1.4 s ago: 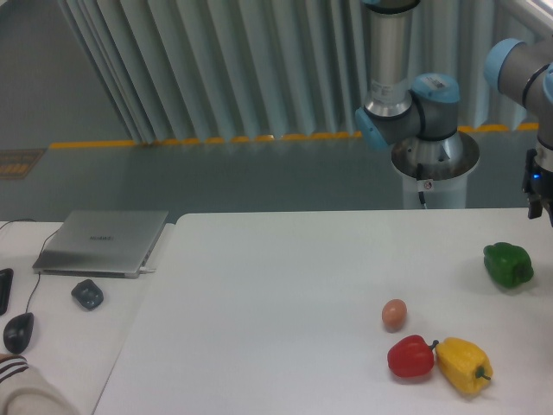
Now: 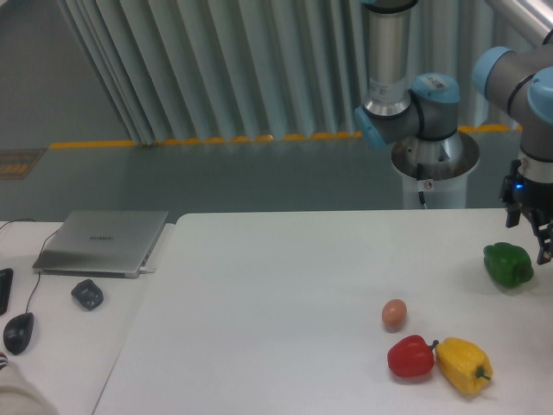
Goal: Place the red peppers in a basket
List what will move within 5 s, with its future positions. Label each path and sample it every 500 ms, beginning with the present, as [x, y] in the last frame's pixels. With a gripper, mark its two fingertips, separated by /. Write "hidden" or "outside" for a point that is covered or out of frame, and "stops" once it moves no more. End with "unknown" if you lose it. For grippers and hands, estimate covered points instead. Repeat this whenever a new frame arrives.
red bell pepper: [411, 357] [411, 357] [411, 357] [411, 357] [411, 357] [411, 357] [411, 357] [412, 357] [412, 358] [452, 341] [496, 323]
gripper: [543, 259]/[512, 226] [509, 296]/[474, 264] [491, 314]/[450, 286] [448, 331]/[411, 304] [431, 341]/[404, 310] [427, 358]/[401, 326] [425, 367]/[400, 334] [424, 374]/[400, 341] [425, 371]/[410, 350] [429, 353]/[415, 339] [481, 327]/[463, 315]

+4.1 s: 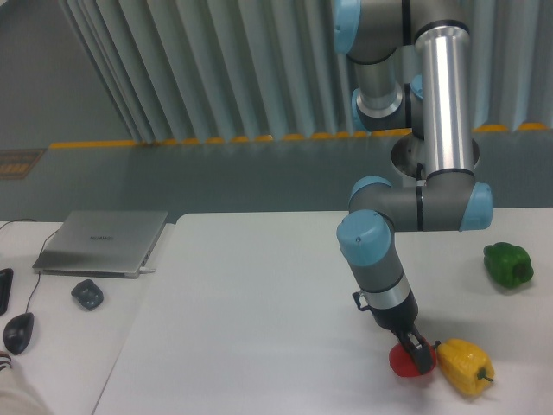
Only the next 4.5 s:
red bell pepper: [412, 358] [457, 339] [501, 321] [542, 304] hidden hidden hidden hidden hidden hidden
gripper: [424, 369]/[410, 350] [434, 349]/[419, 336] [487, 327]/[469, 314] outside/[547, 300] outside outside outside outside outside outside/[550, 247]

